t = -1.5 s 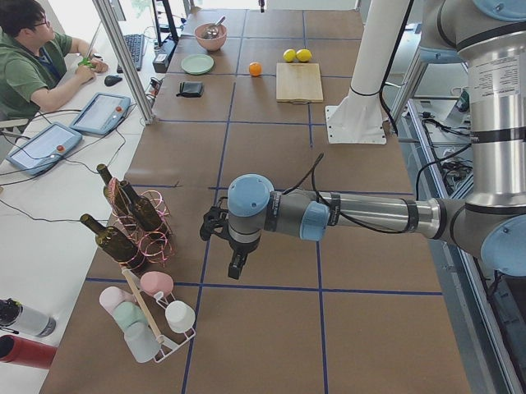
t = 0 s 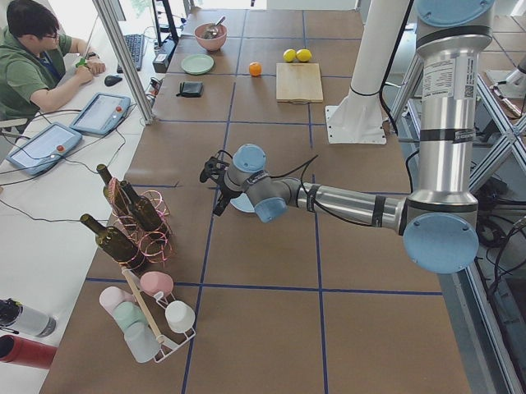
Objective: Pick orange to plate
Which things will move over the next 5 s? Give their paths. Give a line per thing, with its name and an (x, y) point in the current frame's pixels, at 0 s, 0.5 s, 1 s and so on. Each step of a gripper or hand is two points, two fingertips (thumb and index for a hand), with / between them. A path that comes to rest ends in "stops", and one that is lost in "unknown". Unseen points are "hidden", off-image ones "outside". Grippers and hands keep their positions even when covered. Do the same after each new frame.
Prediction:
light blue plate: (249, 197) (249, 197) (249, 197) (249, 194) (246, 181) (240, 161) (246, 138) (251, 121) stops
human hand on the left: (85, 67)/(90, 68) (86, 67)/(92, 69) (88, 68)/(94, 69) (87, 65)/(93, 66) (86, 55)/(87, 52) (85, 46)/(83, 41) (85, 45)/(86, 41) stops
robot's left gripper: (216, 211)/(228, 191) (232, 212)/(237, 194) (243, 215)/(245, 199) (245, 215)/(246, 208) (246, 205)/(246, 204) (239, 177)/(239, 176) (245, 142)/(245, 142) (252, 133)/(252, 133) (253, 136)/(253, 126) (245, 137)/(249, 122) (214, 161)/(226, 147)

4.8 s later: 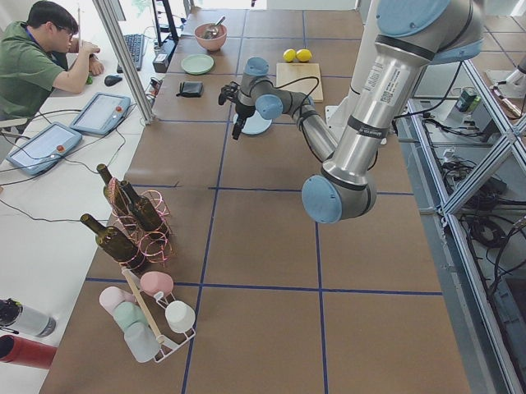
orange: hidden hidden (255, 69) (255, 69) (255, 69) (255, 69) (255, 69) (255, 69) (251, 80) (248, 92) (246, 106)
robot's left gripper: (229, 144)/(237, 130) (202, 195)/(217, 178) (220, 263)/(229, 236) (240, 286)/(245, 257) (240, 285)/(245, 256) (240, 284)/(245, 255) (239, 283)/(244, 253) (237, 281)/(243, 252) stops
robot's right gripper: (253, 7)/(249, 0) (253, 7)/(249, 0) (252, 7)/(248, 0) (250, 21)/(245, 15) (247, 50)/(244, 43) (252, 65)/(249, 56) (255, 70)/(251, 61) (257, 73)/(253, 64) (256, 74)/(253, 67) (250, 85)/(247, 77) (246, 110)/(245, 102)

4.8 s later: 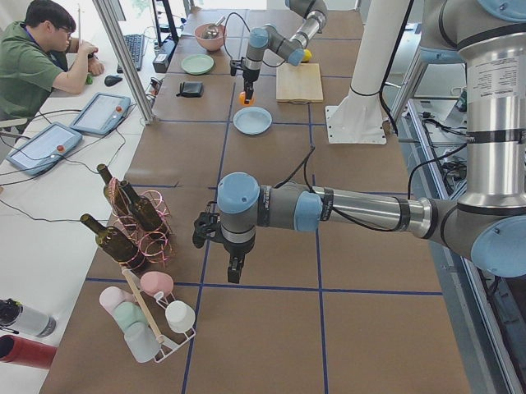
orange: (246, 98) (247, 116) stops
robot's left gripper: (236, 278)/(242, 249) (236, 278)/(242, 249) (236, 278)/(242, 249) (236, 278)/(242, 249) (237, 279)/(244, 250) (238, 280)/(244, 250) (240, 281)/(246, 252) (243, 283)/(248, 253) stops
robot's right gripper: (247, 98)/(246, 90) (247, 121)/(247, 112) (249, 123)/(249, 114) (246, 119)/(246, 107) (233, 82)/(231, 71) (229, 37)/(223, 28) (241, 12)/(235, 4) (260, 7)/outside (265, 8)/(263, 0) stops

